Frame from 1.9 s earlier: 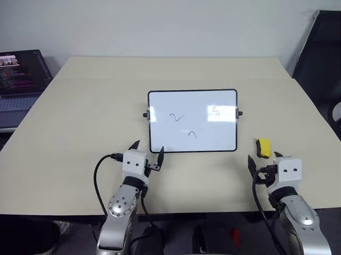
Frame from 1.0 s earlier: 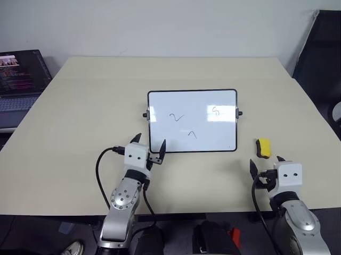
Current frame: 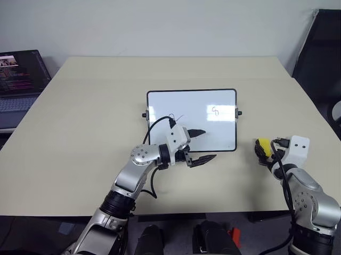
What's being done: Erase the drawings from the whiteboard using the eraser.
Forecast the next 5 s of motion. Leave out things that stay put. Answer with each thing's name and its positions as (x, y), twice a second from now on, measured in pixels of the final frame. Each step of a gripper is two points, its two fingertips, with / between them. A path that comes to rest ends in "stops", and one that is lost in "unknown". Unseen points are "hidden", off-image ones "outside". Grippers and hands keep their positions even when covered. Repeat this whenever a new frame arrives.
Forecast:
left gripper: (206, 132)/(217, 155) (207, 135)/(217, 159) (207, 135)/(217, 159) (207, 135)/(217, 159) (207, 136)/(217, 160) stops
right gripper: (256, 145)/(277, 140) (253, 143)/(273, 138) (256, 141)/(275, 138) (253, 142)/(273, 138) (256, 137)/(276, 136) (260, 131)/(279, 134) (262, 129)/(277, 133) (257, 133)/(273, 137) (253, 138)/(271, 139) (253, 141)/(268, 138) (253, 141)/(267, 139)

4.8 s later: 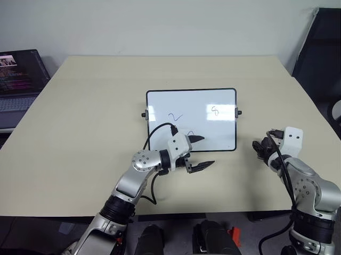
yellow and black eraser: hidden hidden (258, 149) (258, 149) (259, 148) (261, 141) (251, 123) (226, 111) (215, 109) (217, 111) (214, 119)
left gripper: (205, 138)/(215, 161) (205, 138)/(215, 161) (205, 138)/(216, 161) (205, 138)/(215, 161) (204, 138)/(214, 160) (201, 136)/(212, 158) (192, 127)/(204, 147) (186, 118)/(199, 136) (185, 117)/(199, 136) (184, 118)/(198, 136) (182, 118)/(196, 136)
right gripper: (254, 142)/(267, 138) (253, 141)/(267, 140) (253, 140)/(268, 142) (250, 142)/(267, 143) (249, 145)/(265, 141) (253, 138)/(267, 137) (243, 121)/(257, 120) (219, 109)/(232, 108) (208, 110)/(221, 108) (211, 113)/(224, 110) (208, 121)/(221, 118)

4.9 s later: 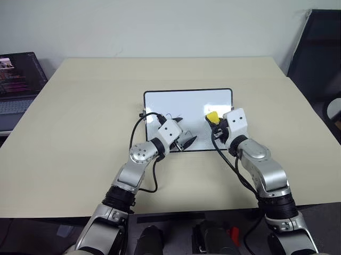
yellow and black eraser: (214, 120) (217, 118) (220, 116) (219, 116) (207, 118) (192, 122) (187, 129) (190, 132) (196, 133) (192, 115) (184, 102)
left gripper: (183, 118)/(197, 136) (181, 117)/(196, 135) (179, 116)/(195, 134) (172, 121)/(189, 137) (166, 139)/(183, 154) (167, 135)/(183, 152) (168, 138)/(184, 154) (166, 134)/(182, 150) (162, 130)/(179, 145) (157, 123)/(175, 138) (153, 120)/(172, 133)
right gripper: (207, 121)/(220, 118) (210, 119)/(223, 116) (213, 117)/(226, 114) (213, 116)/(226, 113) (201, 120)/(212, 114) (187, 125)/(197, 118) (183, 132)/(192, 124) (186, 136)/(194, 127) (192, 137)/(200, 128) (187, 118)/(196, 110) (180, 106)/(189, 98)

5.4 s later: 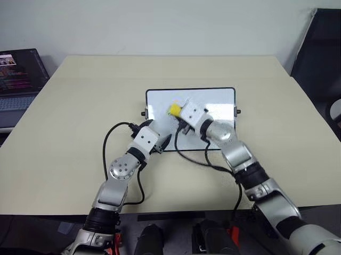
yellow and black eraser: (178, 112) (177, 104) (167, 123) (175, 99) (167, 125) (168, 101) (201, 113) (247, 116) (271, 147) (268, 146) (270, 149)
left gripper: (153, 120)/(172, 133) (155, 122)/(173, 137) (155, 124)/(172, 139) (156, 124)/(174, 139) (156, 123)/(174, 139) (156, 124)/(174, 139) (176, 125)/(192, 144) (201, 127)/(215, 149) (206, 135)/(212, 160) stops
right gripper: (175, 116)/(183, 107) (175, 109)/(182, 100) (165, 128)/(171, 118) (173, 104)/(180, 95) (165, 130)/(171, 120) (166, 106)/(173, 97) (197, 117)/(207, 110) (240, 118)/(253, 113) (263, 146)/(277, 141) (261, 147)/(274, 142) (261, 148)/(277, 142)

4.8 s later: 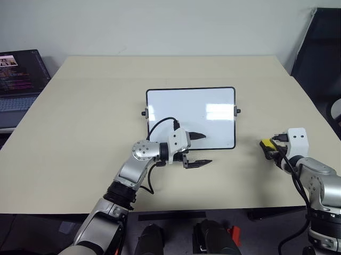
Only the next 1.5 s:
left gripper: (206, 137)/(213, 160) (205, 135)/(211, 159) (170, 135)/(185, 150) (135, 134)/(159, 140)
right gripper: (263, 148)/(275, 143) (259, 148)/(279, 141) (270, 155)/(294, 153) (281, 161)/(310, 166)

